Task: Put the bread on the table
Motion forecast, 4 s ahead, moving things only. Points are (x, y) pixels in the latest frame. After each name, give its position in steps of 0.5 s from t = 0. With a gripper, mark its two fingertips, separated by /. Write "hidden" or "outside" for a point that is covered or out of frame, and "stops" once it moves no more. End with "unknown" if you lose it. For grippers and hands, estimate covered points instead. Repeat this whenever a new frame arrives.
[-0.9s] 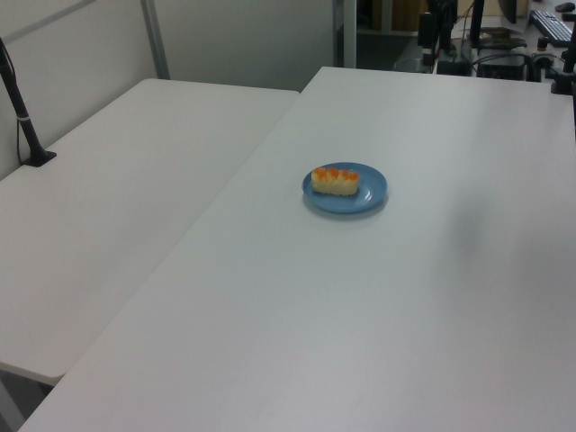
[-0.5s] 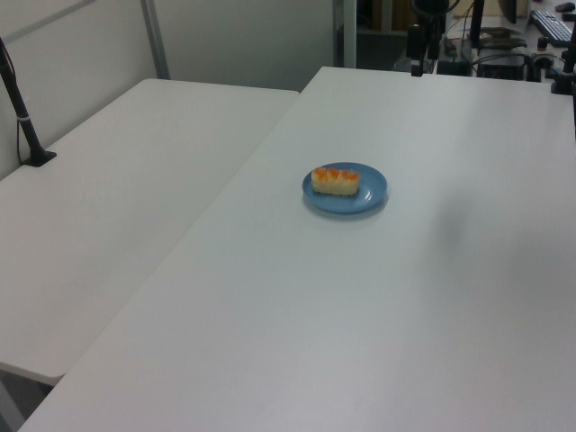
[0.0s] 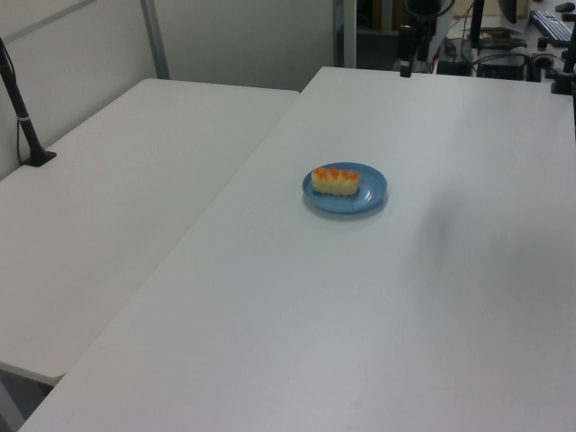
yellow bread with orange top: (335, 182) (335, 182) (335, 182) (335, 182) (336, 174) (356, 137) (387, 116) (393, 133) (394, 137)
gripper: (422, 61)/(407, 77) (360, 110)/(342, 125) (340, 144)/(322, 160) (341, 170)/(328, 188) (336, 173)/(331, 182) (358, 126)/(355, 135) (391, 106)/(388, 116) (392, 112)/(384, 131) (409, 64)/(396, 82)

